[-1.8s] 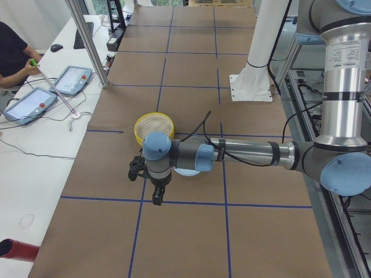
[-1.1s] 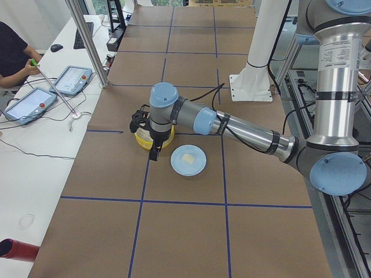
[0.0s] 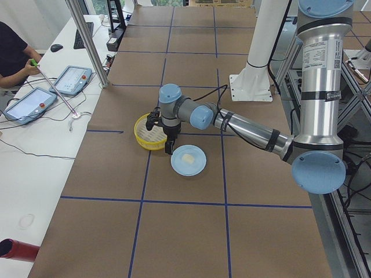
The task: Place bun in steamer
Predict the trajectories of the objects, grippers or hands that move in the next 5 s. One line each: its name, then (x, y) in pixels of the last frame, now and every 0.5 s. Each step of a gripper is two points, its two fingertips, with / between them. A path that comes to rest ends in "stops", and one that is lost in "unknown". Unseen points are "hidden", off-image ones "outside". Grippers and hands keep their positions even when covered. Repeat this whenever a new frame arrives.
pale bun: (188, 159) (188, 159) (188, 159) (188, 159) (188, 159) (188, 158) (188, 158) (187, 156) (184, 153) (182, 150) (171, 138)
black robot gripper: (168, 154)/(170, 151) (180, 160)/(181, 156) (184, 163)/(185, 158) (186, 165)/(187, 159) (188, 167)/(188, 160) (188, 165)/(188, 159) (188, 164)/(188, 159) (187, 161)/(188, 157) (185, 158)/(186, 154) (183, 154)/(184, 150) (173, 142)/(173, 138)

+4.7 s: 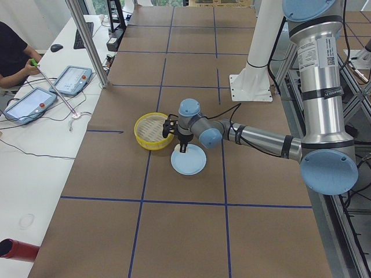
pale bun: (181, 148) (166, 132) (154, 120) (155, 122) (157, 128) (157, 129) stops
black robot gripper: (183, 152)/(184, 149) (167, 136)/(166, 132) (155, 122)/(153, 119) (157, 125)/(154, 122) (157, 129)/(154, 126) (153, 127)/(151, 124) (151, 135)/(149, 131) (150, 169)/(150, 165) (149, 204)/(151, 200) (152, 218)/(154, 214) (157, 216)/(159, 212)

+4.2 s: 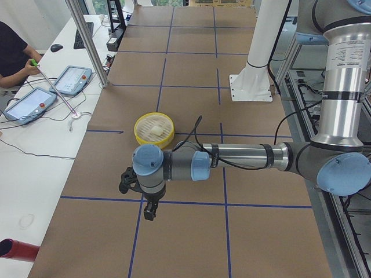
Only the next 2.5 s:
black robot gripper: (149, 220)/(152, 215) (154, 217)/(156, 213) (159, 215)/(161, 210) (164, 213)/(165, 208) stops

